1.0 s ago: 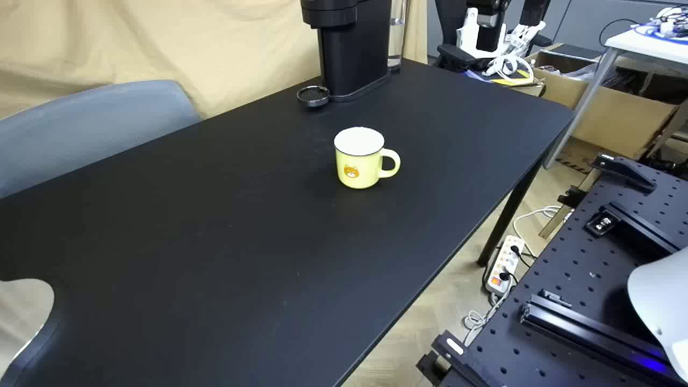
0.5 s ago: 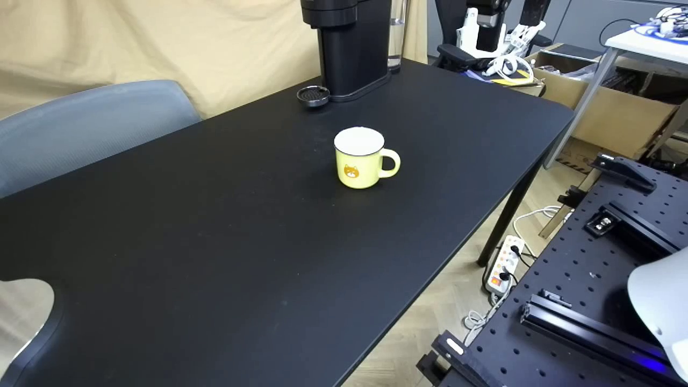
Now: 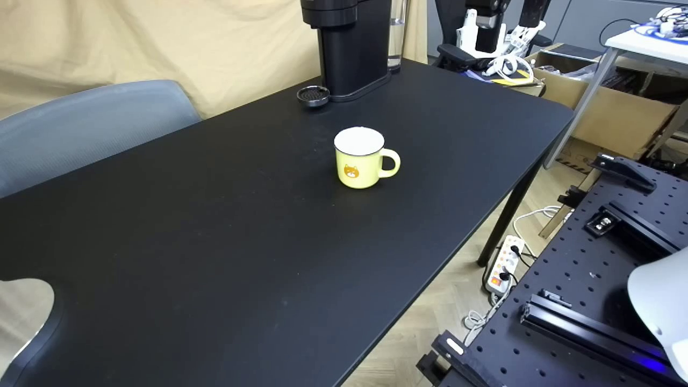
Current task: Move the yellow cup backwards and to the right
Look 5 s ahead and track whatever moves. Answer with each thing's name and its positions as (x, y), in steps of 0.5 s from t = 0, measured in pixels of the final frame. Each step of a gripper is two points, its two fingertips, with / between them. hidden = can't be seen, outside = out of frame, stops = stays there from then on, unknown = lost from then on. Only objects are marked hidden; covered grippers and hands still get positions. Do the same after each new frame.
yellow cup: (362, 158) (362, 158) (362, 158) (362, 158) (362, 158) (362, 158) (353, 164) (353, 166) (368, 136) (368, 117) (361, 113)
gripper: (526, 25)/(486, 48) (467, 40)/(430, 56) (409, 78)/(377, 94) (404, 87)/(375, 105) (396, 113)/(371, 134) (377, 129)/(360, 145) (363, 147)/(358, 151) (362, 151)/(360, 153) (379, 123)/(376, 125) (383, 95)/(380, 97) (368, 104)/(365, 105)

